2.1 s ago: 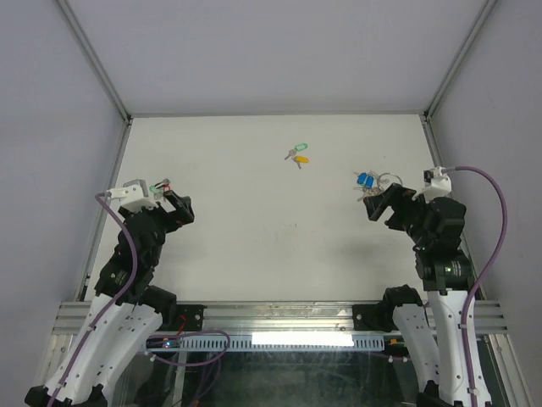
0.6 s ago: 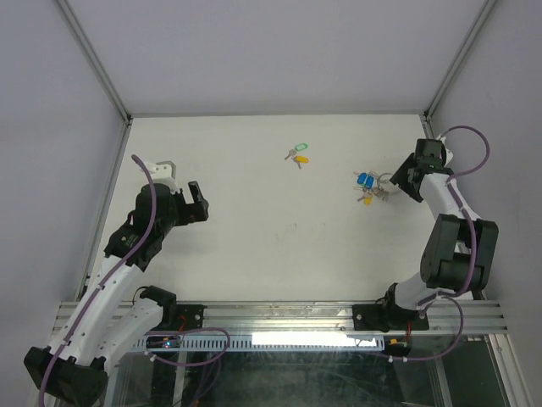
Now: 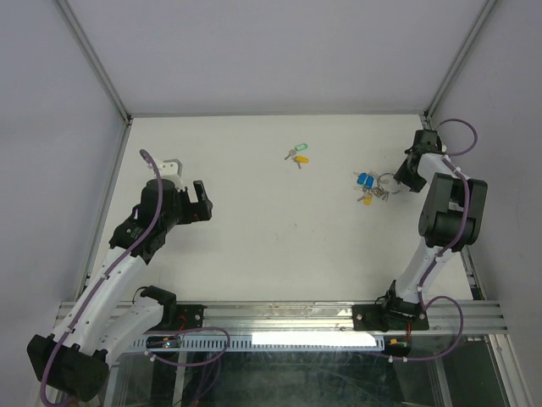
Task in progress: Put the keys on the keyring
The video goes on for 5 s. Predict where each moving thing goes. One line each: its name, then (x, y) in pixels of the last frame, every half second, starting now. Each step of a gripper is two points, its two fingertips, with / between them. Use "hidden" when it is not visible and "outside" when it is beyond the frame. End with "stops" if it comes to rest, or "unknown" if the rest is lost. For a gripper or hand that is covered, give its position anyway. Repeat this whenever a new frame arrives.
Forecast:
large keyring with tagged keys: (377, 186) (377, 186) (370, 186) (345, 194) (297, 222) (282, 231) stops
robot's right gripper: (401, 183)/(411, 189) (400, 187)/(407, 191) (389, 188)/(391, 189) (352, 190)/(353, 190) (299, 214)/(301, 213) (250, 249)/(251, 248) (286, 227)/(292, 225) (303, 227)/(311, 224) (302, 238)/(307, 235) (299, 237)/(304, 234) (299, 234)/(299, 234)

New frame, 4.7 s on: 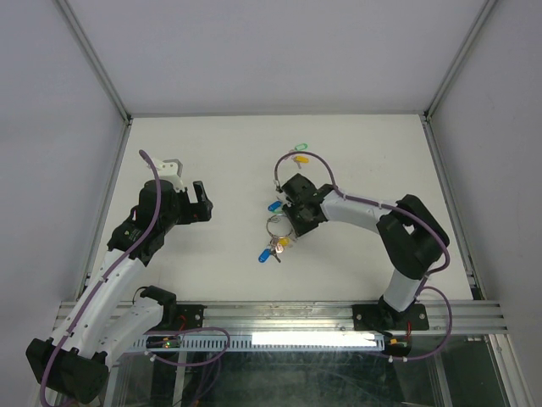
large keyring with tagged keys: (278, 232) (279, 231) (285, 232) (290, 239) (295, 245) (293, 248) (292, 250) (292, 250) (289, 243) (287, 239) (285, 235)
robot's left gripper: (181, 206)/(211, 204) (180, 202)/(210, 199) (201, 196)/(228, 199) (256, 210)/(277, 229) (281, 217)/(298, 246) (290, 223)/(299, 245) (302, 231)/(307, 246) (304, 238)/(304, 240) (297, 228)/(298, 230) (295, 219)/(296, 221) (292, 218)/(293, 219)
robot's right gripper: (298, 234)/(302, 232) (300, 235)/(300, 235) (307, 232)/(307, 232) (309, 234)/(309, 234) (308, 238)/(308, 238) (305, 244)/(305, 244) (305, 247)/(305, 247) (305, 246)/(305, 246) (305, 224)/(317, 218) (307, 210)/(317, 206) (293, 218)/(303, 214)

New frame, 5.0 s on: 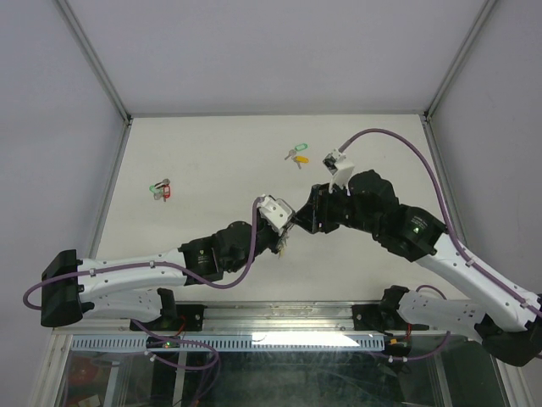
robot's left gripper: (292, 218)/(293, 219) (293, 219)/(294, 220) (292, 217)/(293, 219) (282, 212)/(290, 222) (286, 212)/(294, 225) stops
robot's right gripper: (293, 217)/(303, 213) (289, 211)/(297, 208) (288, 213)/(289, 213) stops

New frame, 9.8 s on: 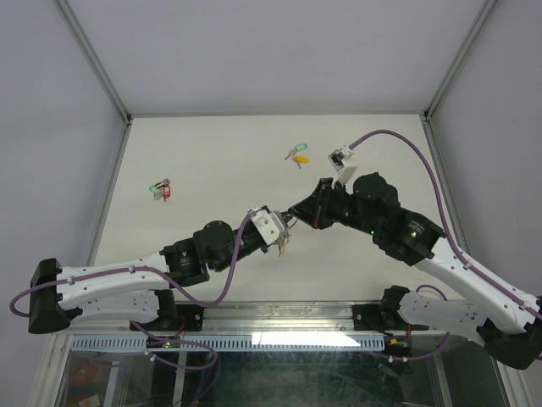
large keyring with tagged keys: (285, 233) (285, 234) (286, 234) (284, 232) (282, 229) (282, 228) (282, 229) (267, 220) (236, 203) (220, 199) (226, 204)
robot's left gripper: (290, 213)/(292, 216) (291, 211)/(294, 215) (293, 213)/(295, 216) (291, 211)/(292, 213) (288, 210)/(289, 212) (286, 205)/(288, 207) (288, 206)/(289, 208) (282, 204)/(284, 206) (242, 181)/(244, 183) (223, 175)/(225, 176) (227, 179)/(229, 180)
robot's right gripper: (290, 209)/(290, 209) (290, 210)/(290, 210) (292, 209)/(292, 209) (291, 209)/(294, 209) (301, 205)/(306, 204) (302, 206)/(306, 205) (300, 205)/(304, 204) (300, 204)/(303, 204) (296, 191)/(299, 191) (282, 173)/(285, 173) (293, 156)/(301, 156)

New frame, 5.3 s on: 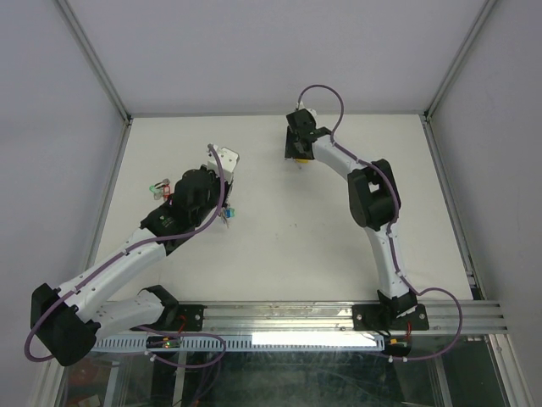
key with yellow tag: (300, 161) (300, 161) (300, 161) (300, 161) hidden hidden hidden hidden hidden hidden (291, 186)
robot's right gripper: (292, 155)/(304, 156) (290, 153)/(300, 154) (292, 154)/(298, 155) (294, 155)/(297, 155) (297, 169)/(299, 169) (293, 175)/(303, 174) (288, 161)/(296, 162) (291, 160)/(297, 161) (294, 163)/(299, 164) (297, 164)/(297, 164) (288, 176)/(288, 176)

